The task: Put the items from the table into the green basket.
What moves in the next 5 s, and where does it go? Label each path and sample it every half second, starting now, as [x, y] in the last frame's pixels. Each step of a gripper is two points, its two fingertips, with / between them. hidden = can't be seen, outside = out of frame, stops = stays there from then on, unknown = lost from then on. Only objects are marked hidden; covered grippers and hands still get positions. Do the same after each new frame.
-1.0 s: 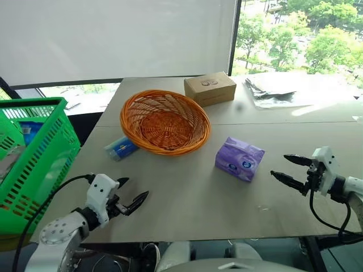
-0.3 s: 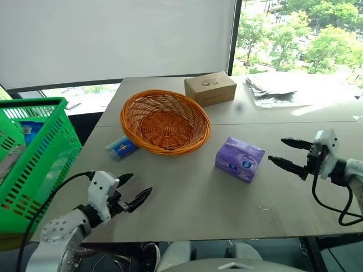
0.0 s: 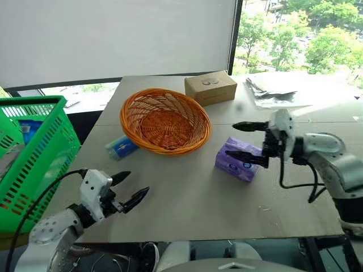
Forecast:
orange wicker basket: [165, 122] [187, 118] [185, 115] [282, 60] [285, 107] [295, 110] [289, 108] [284, 106] [288, 107] [300, 113] [276, 106]
blue cylindrical package: [128, 144] [149, 135] [150, 136] [149, 135] hidden [133, 141] [102, 102] [70, 63] hidden hidden hidden
purple tissue pack: [239, 159] [255, 167] [255, 167] [256, 164] [237, 159] [240, 160] [237, 159] [233, 158] [236, 158] [246, 160] [229, 156]
left gripper: [131, 172]/[150, 187] [105, 175]/[129, 189] [117, 162]/[141, 177] [157, 125]/[178, 146] [143, 113]/[166, 126] [124, 135]/[141, 144] [94, 104]/[109, 111] [63, 73]/[78, 78] outside outside [155, 129]/[166, 149]
right gripper: [232, 126]/[225, 152] [189, 134]/[187, 159] [188, 133]/[185, 143] [271, 86]/[265, 95] [296, 95]/[281, 119] [247, 125]/[240, 152] [237, 118]/[229, 146] [227, 111]/[218, 140] [220, 104]/[212, 131] [219, 98]/[211, 125] [245, 147]/[236, 171]

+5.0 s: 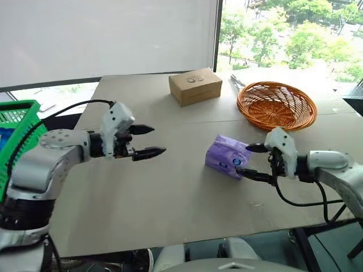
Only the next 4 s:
orange wicker basket: [276, 106] [282, 108] [284, 108] [285, 108] [282, 107] [281, 106] [281, 107] [287, 108] [284, 106]
purple tissue pack: [229, 156] [233, 158] [204, 144] [192, 147] [143, 128] [64, 95] [0, 83] [10, 130] hidden
left gripper: [155, 129]/[166, 149] [159, 141]/[166, 164] [177, 133]/[187, 155] [186, 139]/[188, 166] [141, 129]/[145, 145] [63, 109]/[73, 120] [0, 108]/[10, 114] outside [120, 128]/[130, 137]
right gripper: [245, 147]/[236, 171] [240, 154]/[234, 168] [215, 146]/[209, 155] [203, 146]/[199, 154] [205, 131]/[202, 144] [214, 108]/[212, 129] [220, 90]/[218, 114] [217, 90]/[213, 114] [222, 92]/[217, 115]

